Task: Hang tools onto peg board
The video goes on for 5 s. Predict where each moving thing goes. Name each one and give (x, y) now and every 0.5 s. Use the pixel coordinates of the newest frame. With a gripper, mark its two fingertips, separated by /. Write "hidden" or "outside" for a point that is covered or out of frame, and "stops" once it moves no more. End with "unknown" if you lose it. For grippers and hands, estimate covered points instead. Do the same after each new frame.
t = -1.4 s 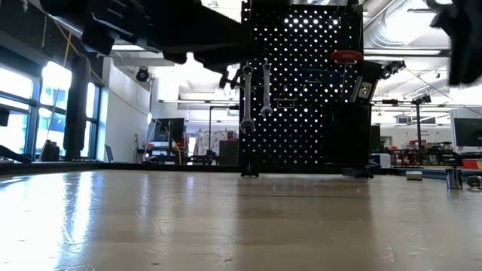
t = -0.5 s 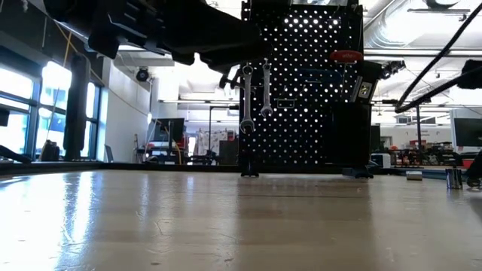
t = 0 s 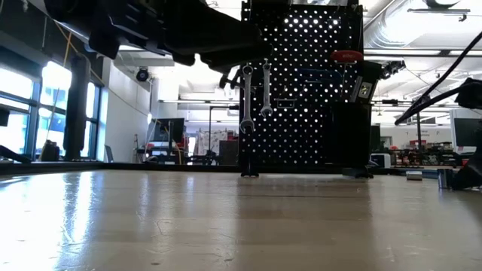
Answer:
large chrome socket: (446, 178) (438, 178) (431, 178) (409, 146) (378, 92) (347, 38) (348, 36) (345, 32) (321, 21) (297, 10) (289, 8)
robot's left gripper: (270, 49)/(259, 37) (270, 50)/(259, 37) (272, 45)/(260, 32) (273, 46)/(262, 34) (285, 5)/(272, 5) outside outside outside outside outside (288, 0)/(280, 4)
robot's right gripper: (451, 195)/(455, 195) (433, 186)/(438, 186) (419, 188)/(422, 188) (408, 187)/(411, 188) (360, 75)/(360, 82) (336, 37)/(335, 46) (336, 32)/(334, 41) (338, 31)/(336, 41) (324, 17)/(321, 27) (283, 9)/(281, 19) (275, 7)/(274, 18)

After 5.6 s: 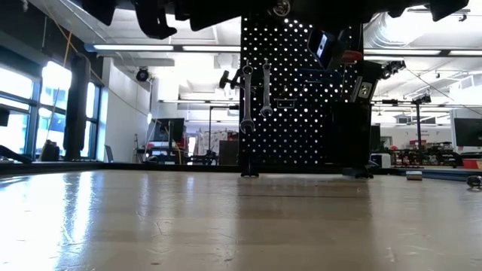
robot's left gripper: outside outside/(280, 4) outside/(282, 0) outside outside outside outside outside outside outside outside
robot's right gripper: (269, 4)/(268, 15) outside/(261, 9) outside/(260, 5) outside/(266, 7) outside/(312, 20) (358, 59)/(354, 82) (370, 89)/(365, 106) (370, 86)/(365, 102) (368, 85)/(364, 102) (404, 95)/(393, 111) outside

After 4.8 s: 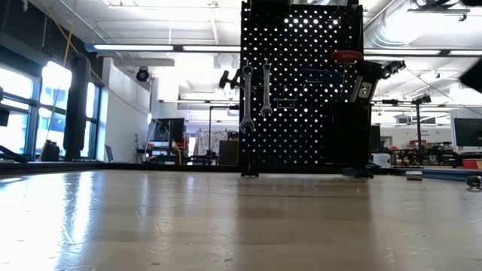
robot's left gripper: outside outside outside (279, 7)/outside (286, 11)/outside outside outside outside outside outside outside

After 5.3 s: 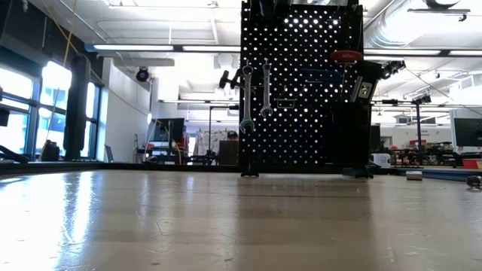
robot's left gripper: outside outside outside outside outside outside outside outside outside (251, 49)/(243, 37) (286, 78)/(284, 72)
robot's right gripper: outside outside outside outside outside outside outside outside outside outside (477, 98)/(479, 100)

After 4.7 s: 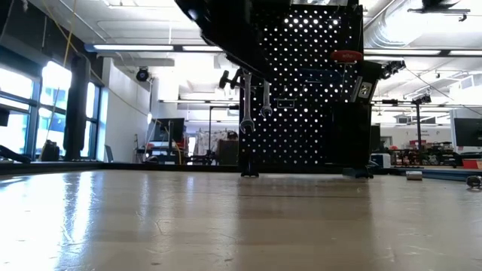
chrome socket: (474, 181) (474, 181) (474, 181) (474, 181) (474, 181) (474, 181) (463, 181) (408, 119) (359, 62) hidden hidden
robot's left gripper: (271, 78)/(265, 70) (286, 80)/(284, 72) (287, 80)/(284, 71) (286, 80)/(283, 71) (270, 93)/(264, 85) (270, 89)/(262, 81) (273, 88)/(265, 79) (271, 88)/(264, 78) outside outside outside
robot's right gripper: (419, 9)/(417, 21) outside (463, 169)/(474, 166) (441, 170)/(460, 168) (452, 179)/(479, 177) (457, 199)/outside (462, 198)/(468, 197) (413, 162)/(417, 164) (345, 50)/(348, 53) outside outside

